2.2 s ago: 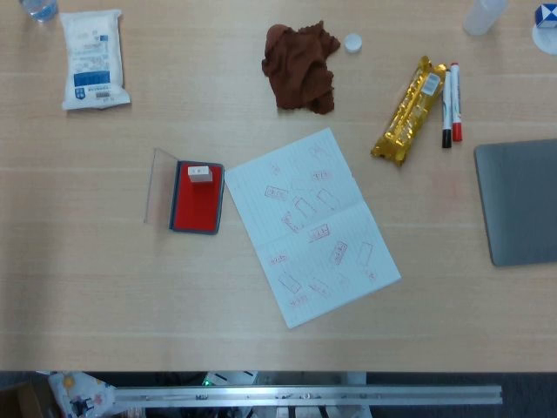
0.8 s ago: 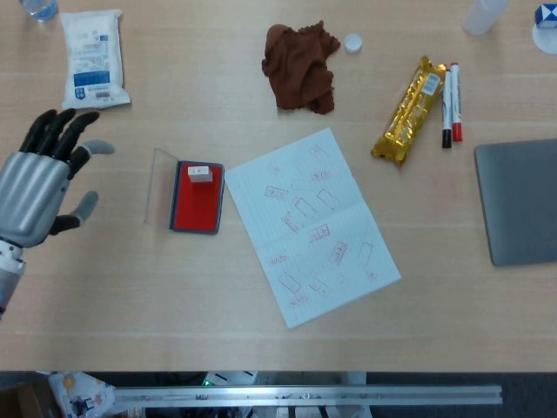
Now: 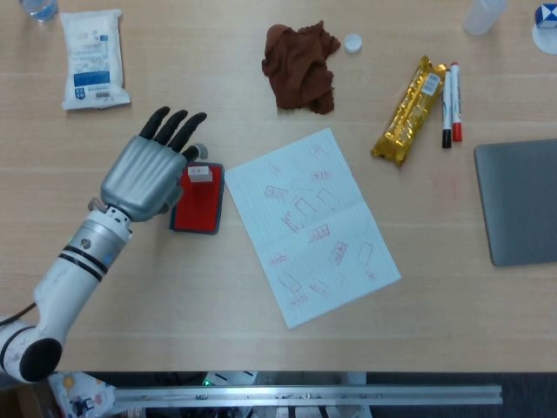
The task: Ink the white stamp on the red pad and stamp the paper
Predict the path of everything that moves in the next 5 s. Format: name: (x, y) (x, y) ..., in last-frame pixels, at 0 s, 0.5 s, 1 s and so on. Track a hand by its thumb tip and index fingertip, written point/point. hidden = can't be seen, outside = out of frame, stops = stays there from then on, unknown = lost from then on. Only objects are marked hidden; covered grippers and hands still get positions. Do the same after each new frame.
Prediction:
five-fingered robot hand: (180, 191)/(205, 156) (190, 191)/(212, 156) (192, 190)/(213, 156) (195, 188)/(213, 157) (198, 187)/(214, 159) (192, 186)/(206, 163) (195, 184)/(209, 162) (198, 181)/(210, 162) (197, 180)/(208, 164) stops

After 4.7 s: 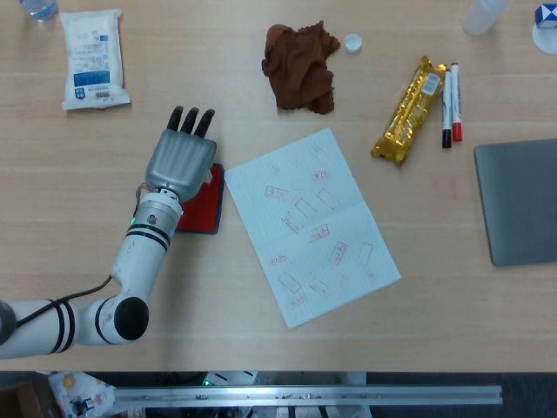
small white stamp: (201, 174) (204, 177) (198, 187) (197, 192) (199, 192) (203, 192) (218, 197) (234, 203) (247, 212) (255, 215) hidden
five-fingered robot hand: (197, 179)/(206, 167) (199, 181)/(209, 169) (193, 191)/(205, 179) (192, 197)/(204, 185) (194, 197)/(206, 185) (198, 197)/(210, 186) (212, 201)/(226, 189) (228, 207)/(243, 195) (241, 215)/(256, 204) (249, 218)/(264, 208) (249, 219)/(265, 212)

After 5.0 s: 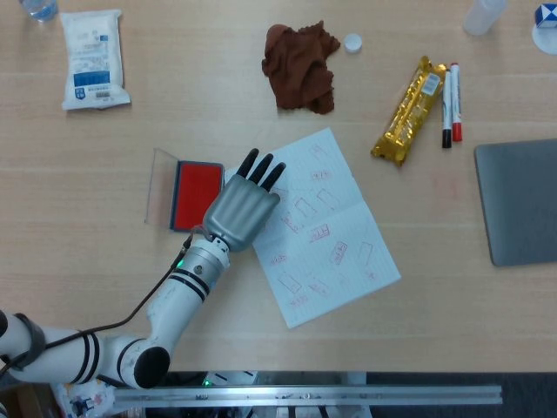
small white stamp: hidden hidden hidden hidden (246, 220) (227, 238) (212, 254) (213, 255) (214, 253) stops
five-fingered robot hand: (249, 219)/(265, 212) (250, 219)/(265, 212) (249, 219)/(265, 212) (249, 219)/(265, 212) (242, 223)/(258, 214) (221, 242)/(236, 232) (206, 258)/(221, 248) (207, 258)/(221, 248) (208, 256)/(223, 247) (205, 259)/(234, 242) (205, 251)/(233, 223)

